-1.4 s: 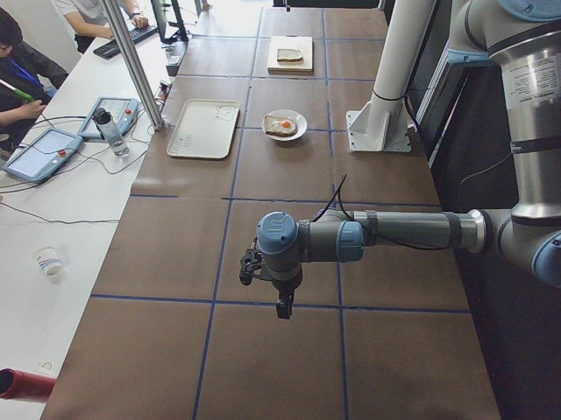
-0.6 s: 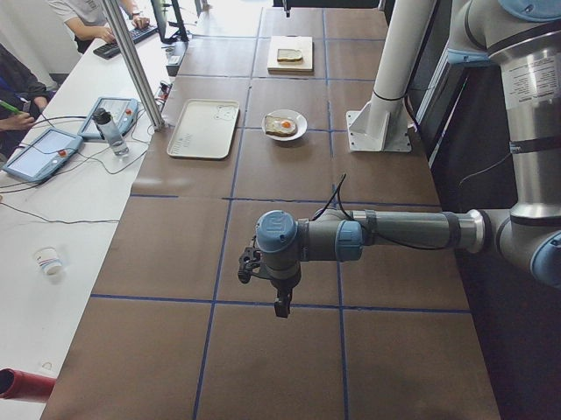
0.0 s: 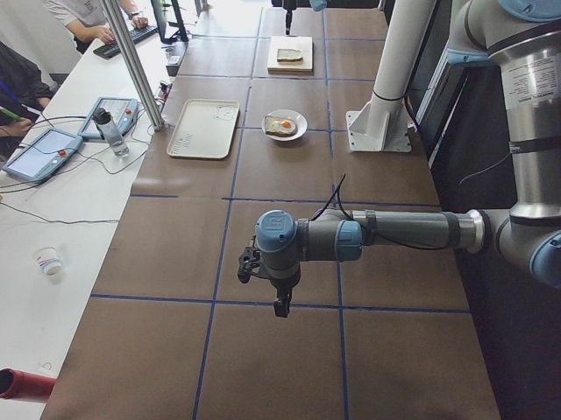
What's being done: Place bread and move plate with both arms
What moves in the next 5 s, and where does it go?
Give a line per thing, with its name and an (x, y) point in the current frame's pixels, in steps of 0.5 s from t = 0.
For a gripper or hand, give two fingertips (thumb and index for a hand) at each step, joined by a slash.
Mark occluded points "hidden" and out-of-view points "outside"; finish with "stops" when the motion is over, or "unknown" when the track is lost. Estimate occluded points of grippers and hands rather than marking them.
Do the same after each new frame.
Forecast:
plain bread slice: (289, 55) (289, 55) (289, 55) (289, 55) (289, 55) (289, 55) (290, 56) (288, 57) (284, 59) (279, 72) (276, 90)
robot's right gripper: (288, 37)/(289, 33) (292, 49)/(292, 45) (295, 54)/(296, 50) (296, 57)/(297, 53) (296, 57)/(296, 54) (295, 57)/(296, 55) (295, 56)/(295, 56) (295, 54)/(295, 54) (293, 51)/(293, 51) (283, 60)/(283, 60) (284, 84)/(284, 84)

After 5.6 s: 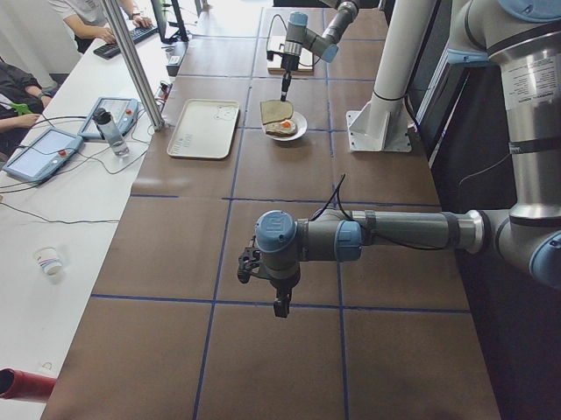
plain bread slice: (276, 111) (278, 118) stops
robot's left gripper: (286, 311)/(292, 281) (286, 311)/(292, 281) (286, 312)/(292, 281) (286, 312)/(292, 281) (285, 311)/(292, 280) (277, 305)/(284, 275) (246, 284)/(258, 256) (230, 263)/(242, 235) (243, 223)/(252, 198) (268, 193)/(272, 170) (283, 162)/(284, 140)
robot's right gripper: (282, 105)/(282, 105) (284, 113)/(284, 113) (286, 114)/(286, 114) (286, 114)/(286, 114) (280, 107)/(282, 104) (266, 83)/(267, 77) (262, 48)/(260, 41) (275, 16)/(270, 10) (293, 12)/(289, 6) stops

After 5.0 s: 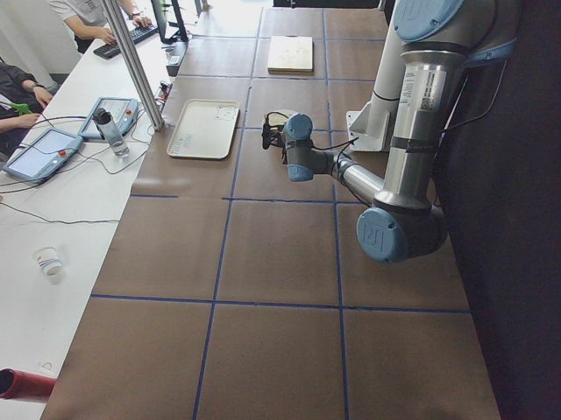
plain bread slice: (280, 122) (280, 122) (280, 122) (280, 122) (280, 122) (280, 122) (280, 120) (279, 118) (269, 115) (248, 111) (227, 106)
white round plate: (284, 125) (284, 125) (284, 125) (284, 125) (284, 125) (284, 124) (284, 123) (283, 122) (274, 119) (254, 114) (235, 109)
toast with fried egg: hidden hidden hidden (280, 126) (280, 126) (280, 126) (280, 125) (279, 123) (269, 120) (249, 115) (229, 110)
hand of person in light shirt on the left: (115, 39)/(113, 44) (115, 39)/(113, 44) (115, 39)/(113, 44) (115, 39)/(113, 44) (115, 39)/(113, 44) (115, 39)/(113, 44) (115, 37)/(114, 42) (115, 35)/(115, 39) (113, 36)/(113, 39) (108, 39)/(107, 43) (103, 42)/(101, 47)
robot's left gripper: (283, 160)/(284, 139) (289, 146)/(288, 125) (289, 144)/(287, 126) (290, 144)/(288, 130) (289, 143)/(288, 133) (289, 141)/(288, 133) (288, 140)/(287, 133) (287, 136)/(287, 134) (285, 129)/(284, 128) (272, 122)/(272, 121) (244, 119)/(243, 118)

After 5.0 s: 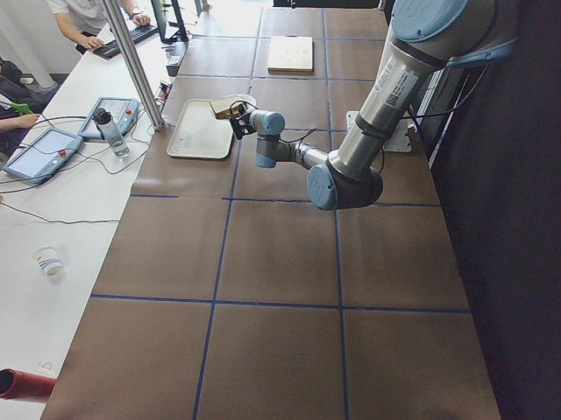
plain bread slice: (226, 106) (217, 112) (209, 117) (202, 122) stops
white round plate: (234, 108) (224, 114) (215, 120) (207, 124) stops
toast with fried egg: (228, 110) (219, 116) (210, 122) (203, 126) stops
hand of person in light shirt on the left: (103, 42)/(101, 47) (103, 42)/(101, 47) (103, 41)/(101, 47) (103, 40)/(102, 46) (107, 37)/(106, 42) (111, 34)/(110, 39) (113, 31)/(113, 36) (113, 30)/(114, 34) stops
robot's left gripper: (242, 119)/(242, 118) (223, 126)/(222, 125) (216, 133)/(215, 130) (219, 145)/(211, 127) (228, 156)/(226, 134) (251, 197)/(259, 178) (268, 246)/(279, 222) (288, 303)/(291, 272) (298, 324)/(298, 292) (296, 325)/(297, 293) (291, 321)/(293, 289)

